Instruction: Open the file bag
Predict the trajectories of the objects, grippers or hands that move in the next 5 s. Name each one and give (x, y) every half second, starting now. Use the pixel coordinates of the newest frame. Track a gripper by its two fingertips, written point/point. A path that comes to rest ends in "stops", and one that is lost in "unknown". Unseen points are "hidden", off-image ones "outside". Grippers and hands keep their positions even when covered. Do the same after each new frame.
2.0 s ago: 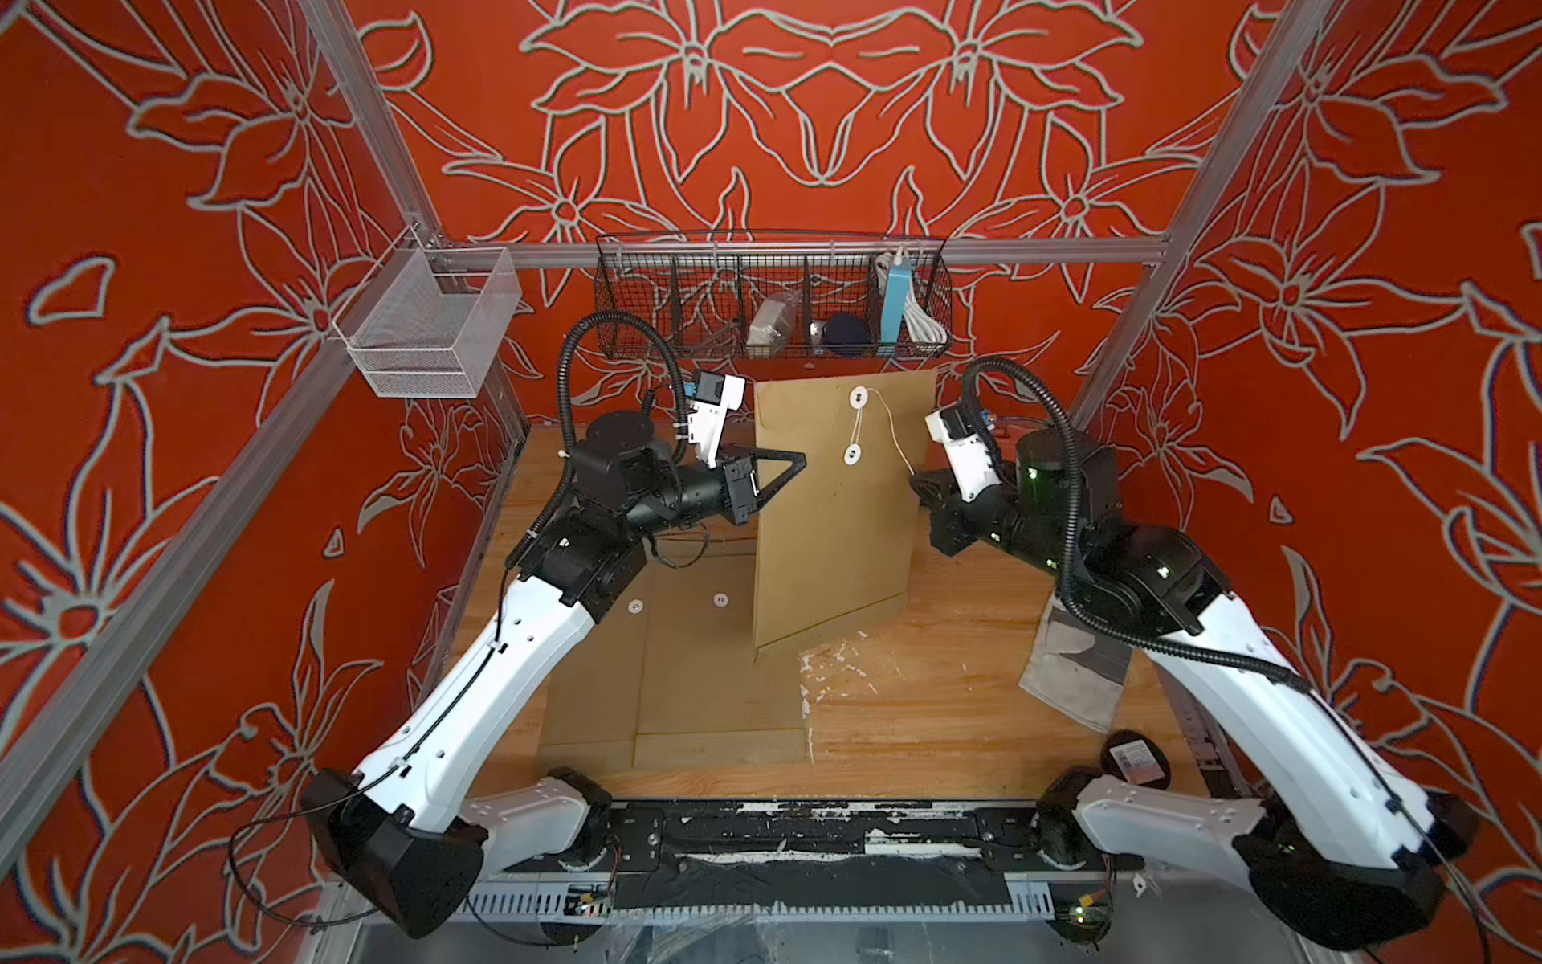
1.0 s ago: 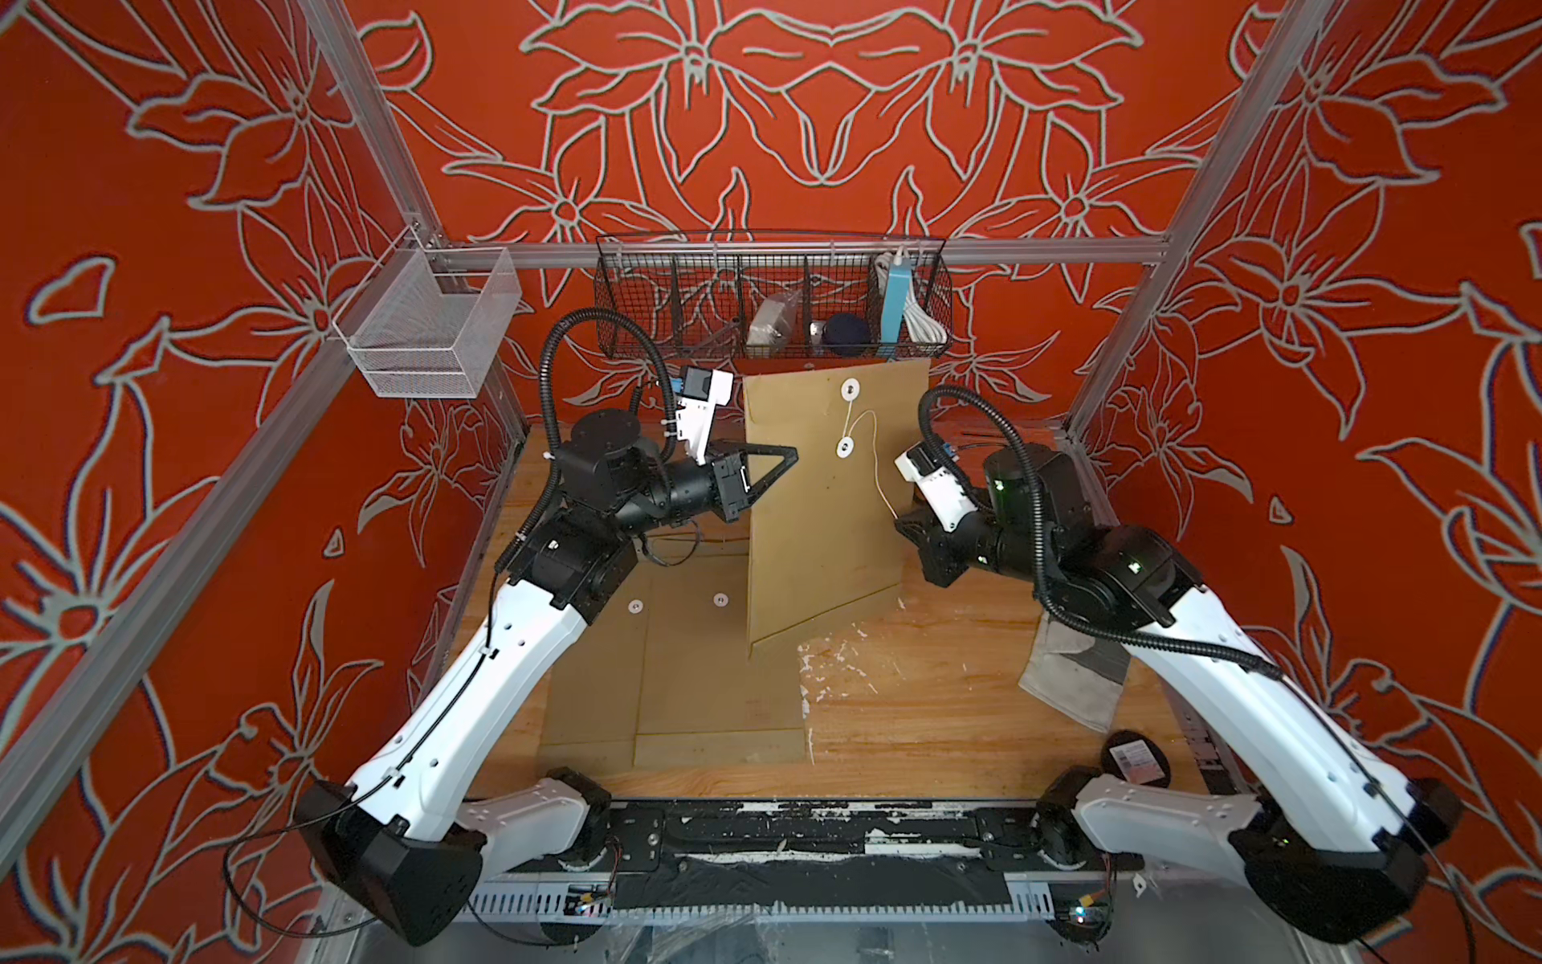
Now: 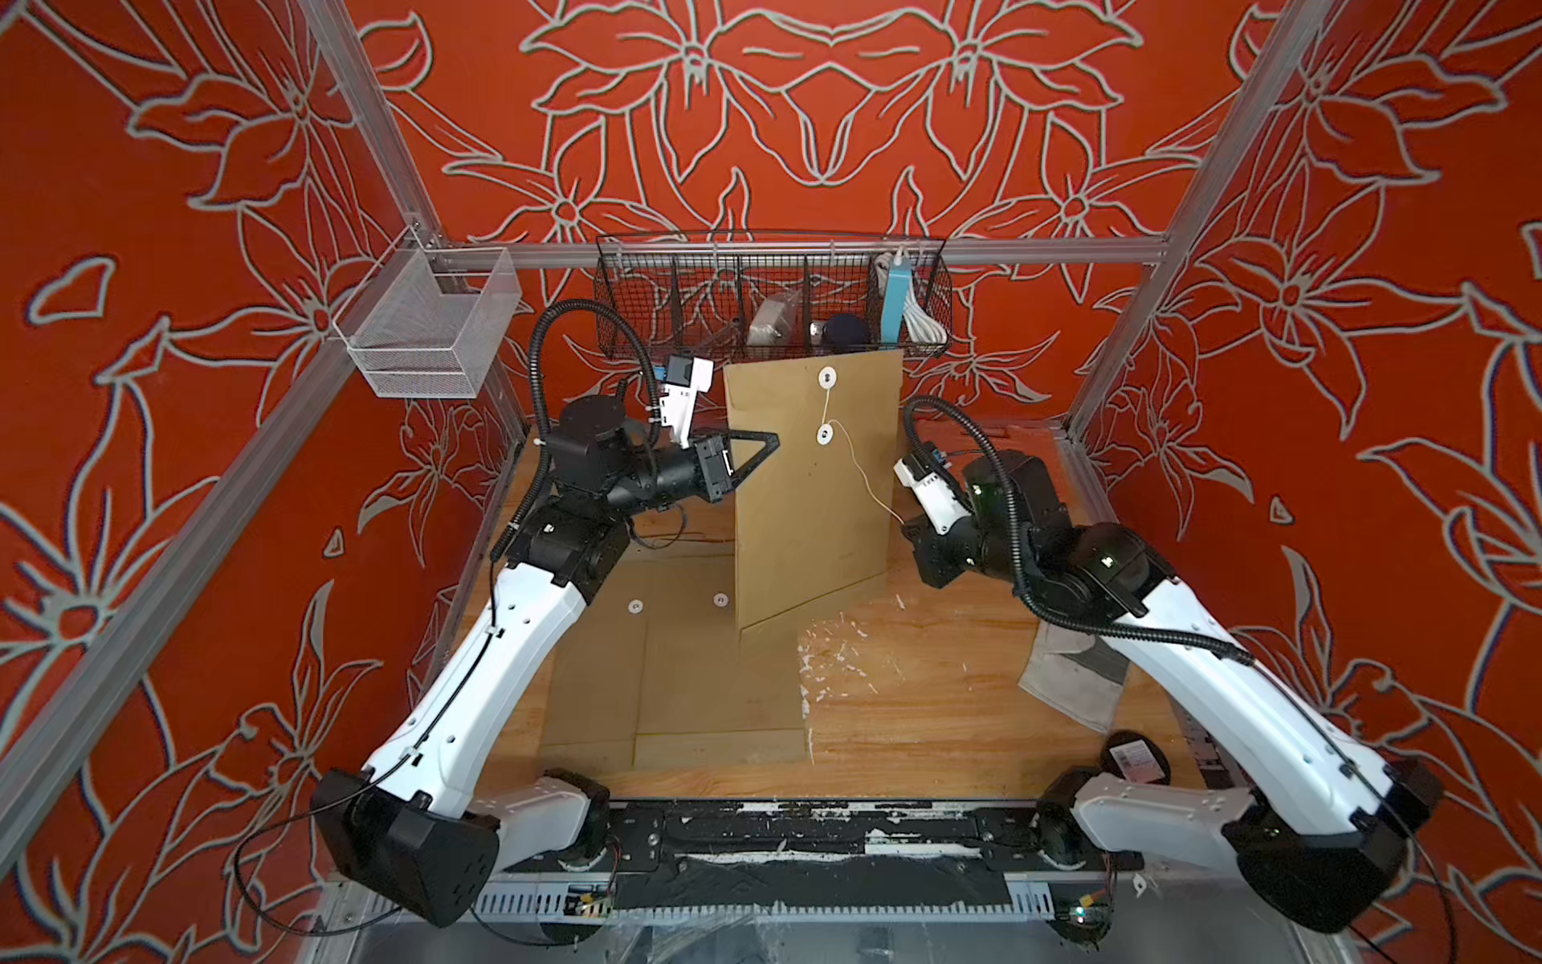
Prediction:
brown paper file bag: (814, 484) (810, 482) (808, 482) (804, 484) (795, 493) (764, 485) (767, 489) (748, 503) (748, 527) (766, 549) (769, 555)
robot's left gripper: (775, 440)/(776, 441) (772, 437)/(773, 438) (770, 436)/(771, 436) (767, 435)/(768, 435) (778, 455)/(780, 456) (762, 445)/(764, 446) (763, 448)/(765, 448) (733, 454)/(735, 454) (734, 494)/(735, 494) (737, 511)/(738, 512) (740, 520)/(742, 521)
robot's right gripper: (904, 529)/(906, 528) (902, 550)/(904, 549) (896, 567)/(897, 565) (879, 586)/(879, 585) (843, 569)/(845, 568) (822, 582)/(822, 581) (814, 599)/(815, 597) (876, 527)/(877, 526) (936, 397)/(938, 396) (989, 376)/(991, 376) (1018, 374)/(1020, 373)

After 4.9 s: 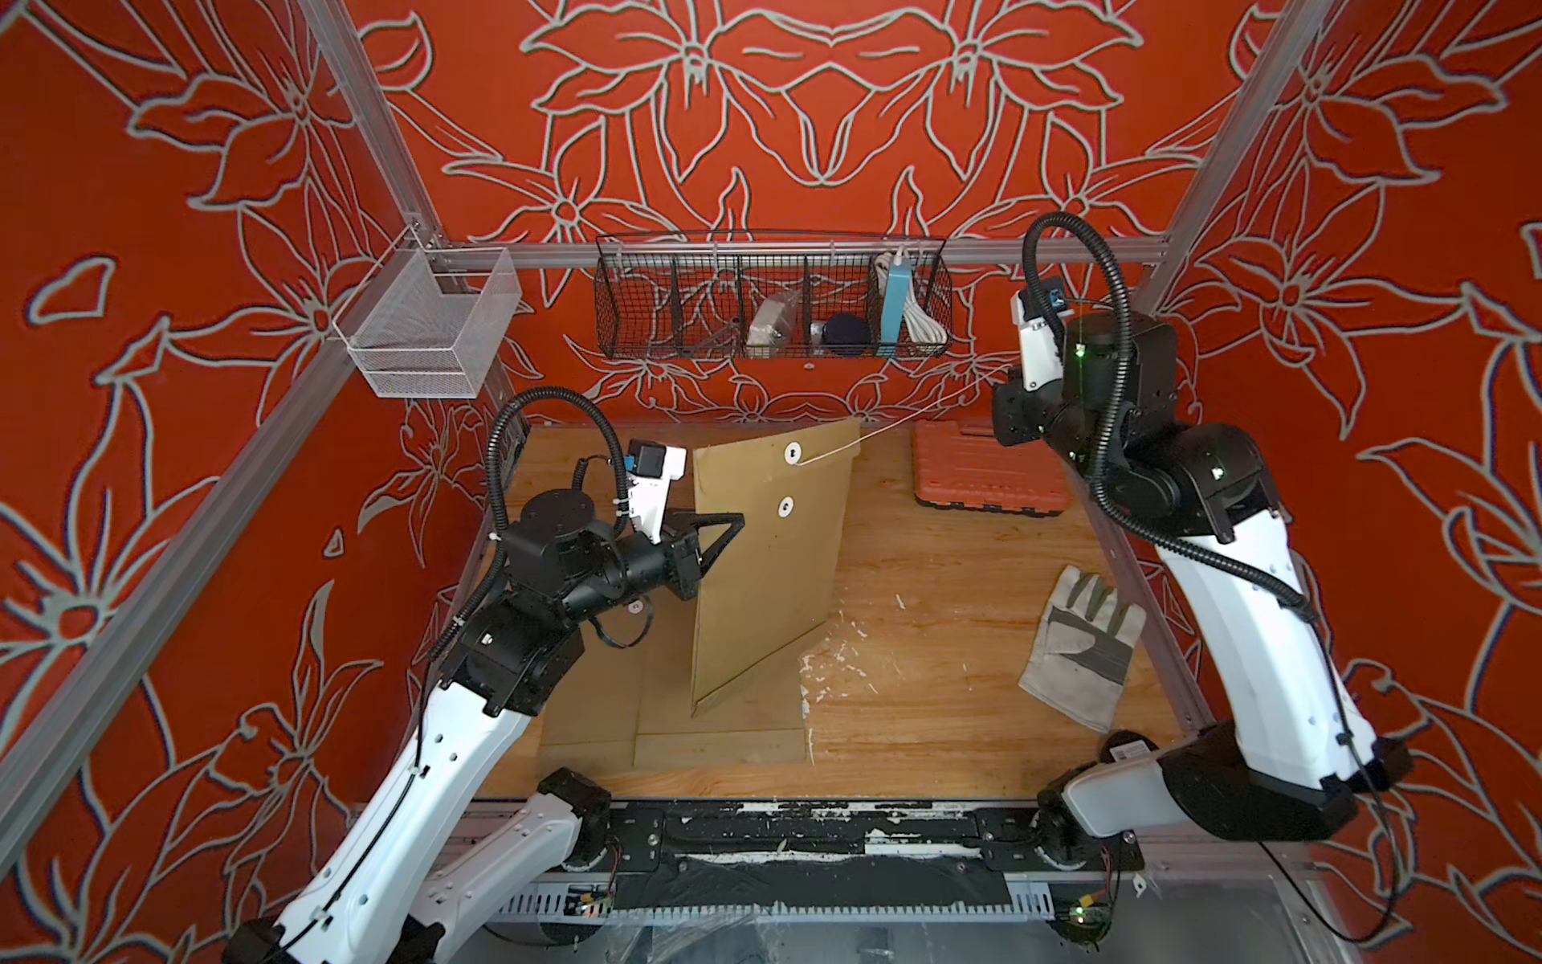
brown paper file bag: (769, 554) (772, 556) (781, 564) (794, 585) (802, 584) (799, 516) (807, 463) (818, 449) (812, 458) (818, 470) (817, 476)
robot's left gripper: (741, 519)/(742, 520) (741, 522)/(742, 523) (744, 528)/(746, 529) (757, 542)/(758, 543) (760, 546)/(761, 547) (747, 499)/(748, 501) (759, 406)/(760, 407) (760, 411)/(760, 412) (750, 428)/(750, 430) (750, 436)/(750, 438) (748, 445)/(748, 447)
robot's right gripper: (1013, 372)/(1015, 372) (1024, 377)/(1026, 376) (1029, 341)/(1031, 340) (982, 321)/(984, 320) (938, 359)/(971, 350) (984, 420)/(1029, 429) (991, 384)/(1009, 382) (931, 388)/(937, 376) (933, 349)/(930, 334) (952, 334)/(941, 302) (935, 340)/(925, 321)

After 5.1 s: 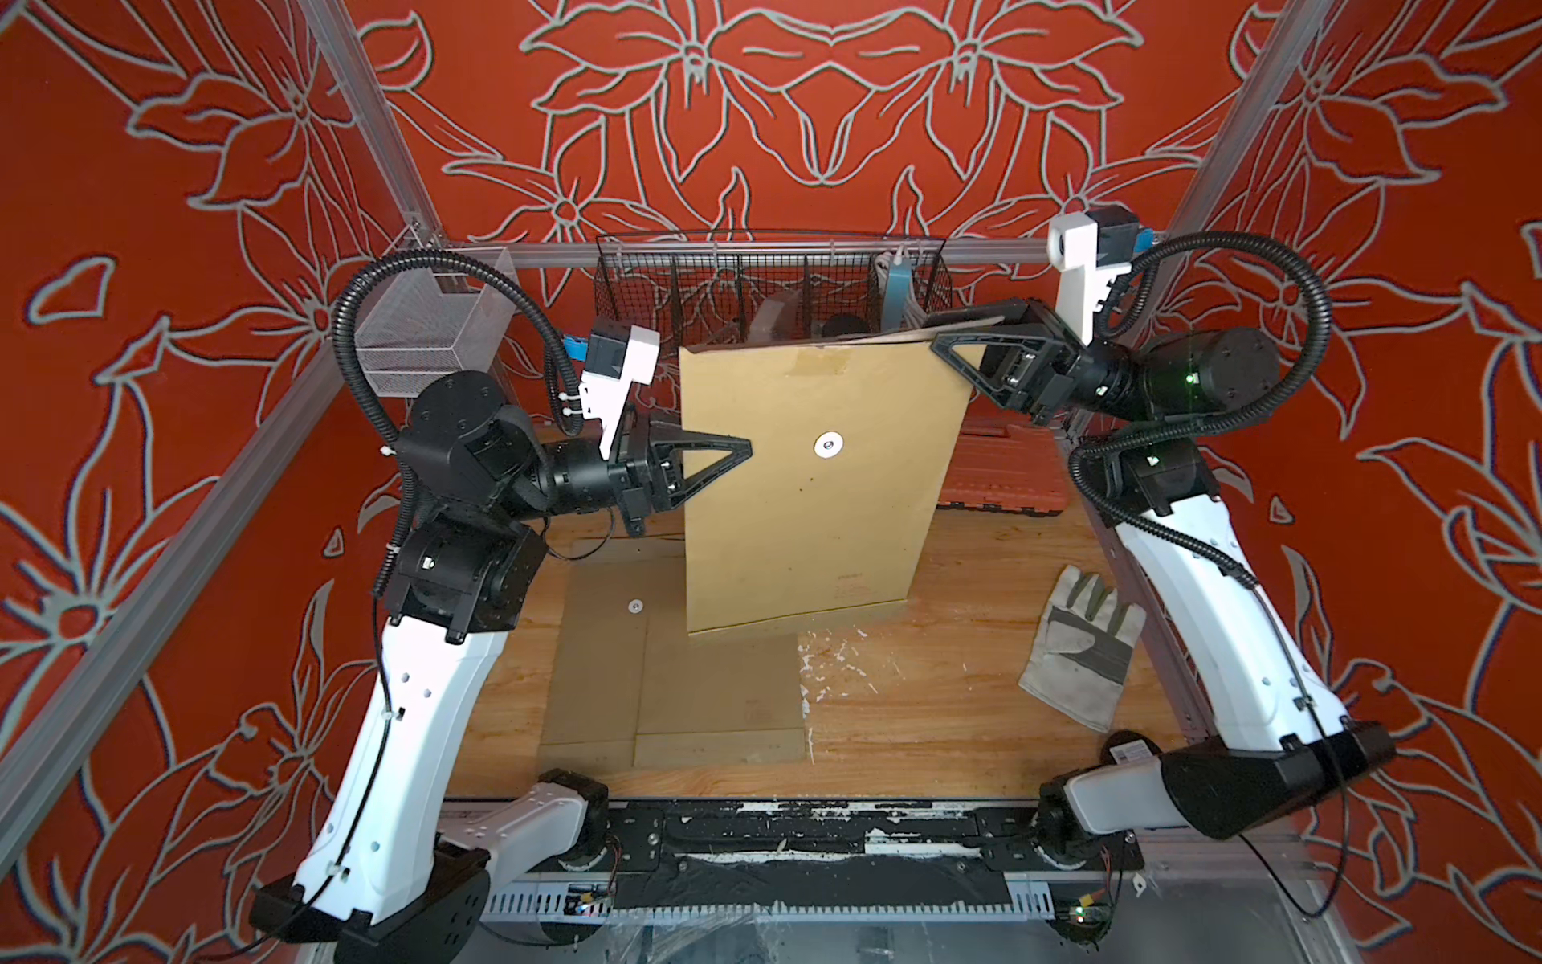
brown paper file bag: (817, 477) (824, 460) (860, 498) (896, 535) (872, 555) (841, 612) (819, 658) stops
robot's left gripper: (748, 445)/(748, 447) (744, 437)/(749, 451) (681, 505)/(727, 509) (696, 583)/(710, 576) (702, 564)/(704, 563) (698, 576)/(699, 576) (697, 577)/(698, 577) (697, 577)/(699, 577) (697, 577)/(699, 576) (688, 575)/(707, 567) (648, 562)/(702, 541)
robot's right gripper: (936, 339)/(928, 323) (932, 340)/(931, 339) (946, 404)/(946, 403) (936, 451)/(937, 451) (903, 480)/(904, 479) (888, 497)/(889, 497) (857, 533)/(859, 533) (846, 530)/(846, 530) (843, 539)/(844, 539) (849, 540)/(857, 541) (856, 524)/(901, 525)

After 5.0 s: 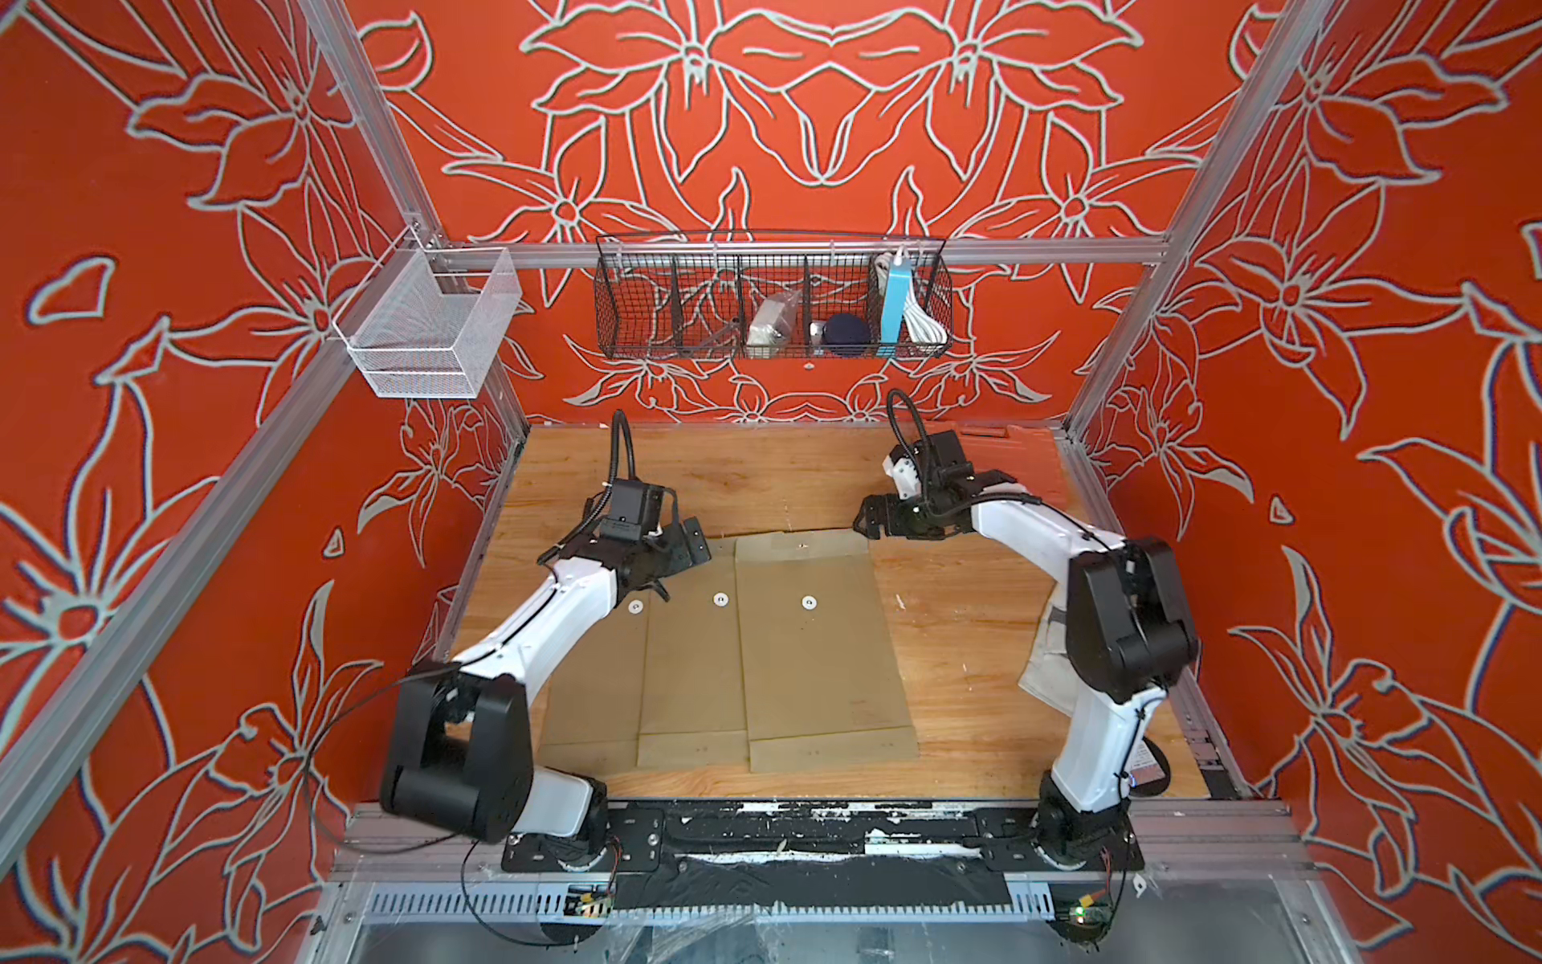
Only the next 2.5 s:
robot's left gripper: (648, 562)/(702, 541) (583, 578)/(645, 558) (585, 599)/(649, 597) (601, 589)/(662, 594) (608, 580)/(665, 583) (599, 571)/(657, 569)
robot's right gripper: (856, 524)/(901, 525) (922, 517)/(979, 515) (979, 554)/(1045, 557) (1013, 563)/(1078, 570) (998, 562)/(1059, 567) (981, 562)/(1039, 560)

